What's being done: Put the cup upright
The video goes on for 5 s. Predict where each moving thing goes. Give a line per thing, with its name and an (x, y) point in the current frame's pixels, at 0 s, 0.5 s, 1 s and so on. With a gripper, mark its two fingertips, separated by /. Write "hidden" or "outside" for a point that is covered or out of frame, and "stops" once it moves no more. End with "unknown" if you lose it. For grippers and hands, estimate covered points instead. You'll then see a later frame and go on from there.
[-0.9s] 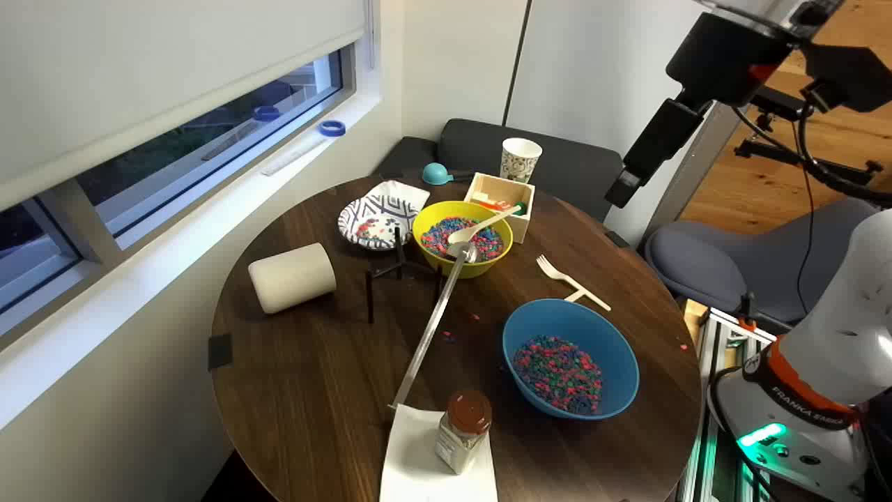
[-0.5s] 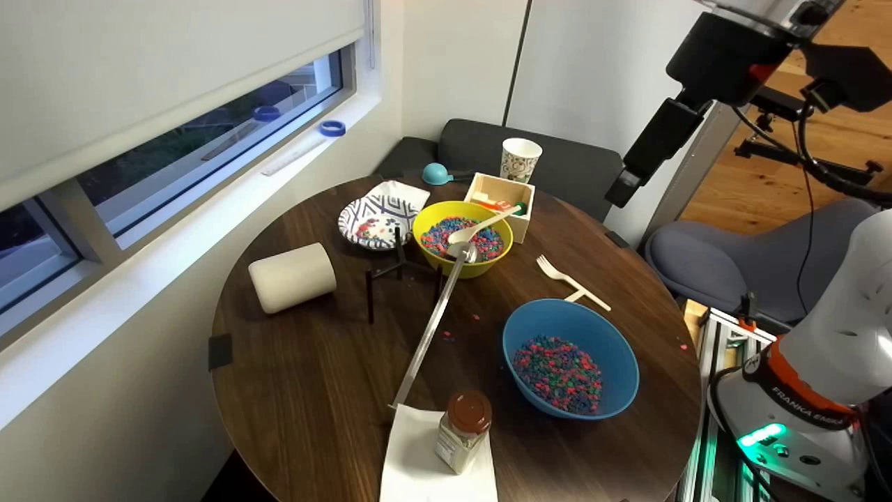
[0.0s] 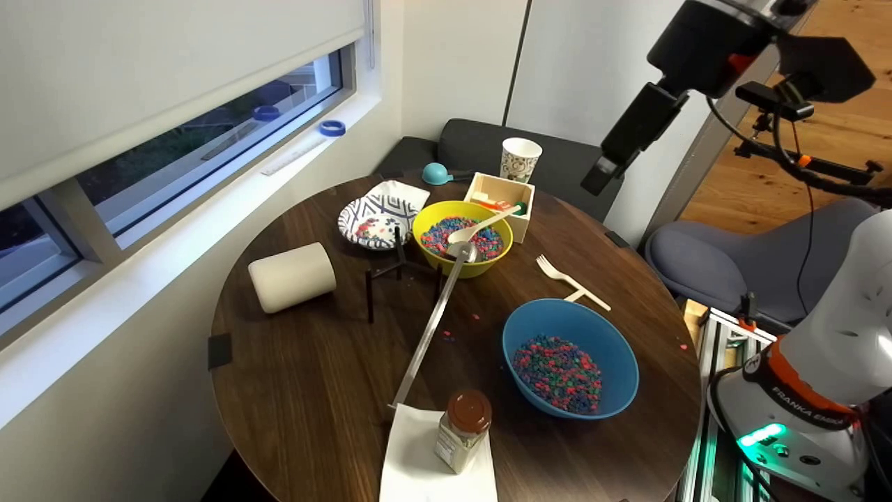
white mug: (293, 278) (293, 278) (293, 278) (293, 278) (293, 278) (289, 278) (283, 276) (284, 269) (291, 261) (311, 242) (335, 234)
gripper: (611, 176)/(591, 192) (487, 185)/(460, 187) (402, 205)/(366, 203) (354, 236)/(314, 238) (329, 255)/(285, 257) (319, 260)/(285, 261) (308, 257)/(295, 257) (290, 254)/(283, 254) (289, 255)/(287, 256) (313, 234)/(312, 235) (340, 234)/(340, 237)

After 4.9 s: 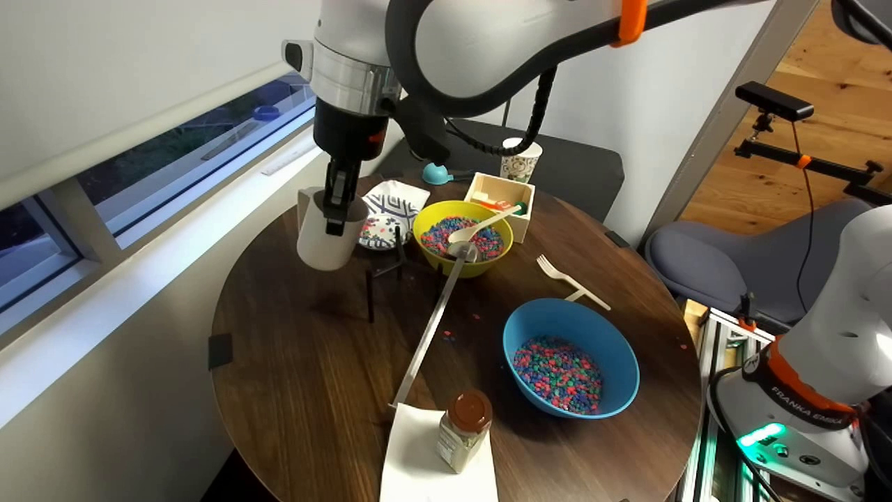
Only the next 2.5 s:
white mug: (330, 230) (346, 244) (353, 250) stops
gripper: (336, 230)/(335, 232) (354, 245)/(354, 248) (362, 250)/(362, 253) (359, 227)/(358, 253) (393, 152)/(370, 182) (509, 81)/(478, 91)

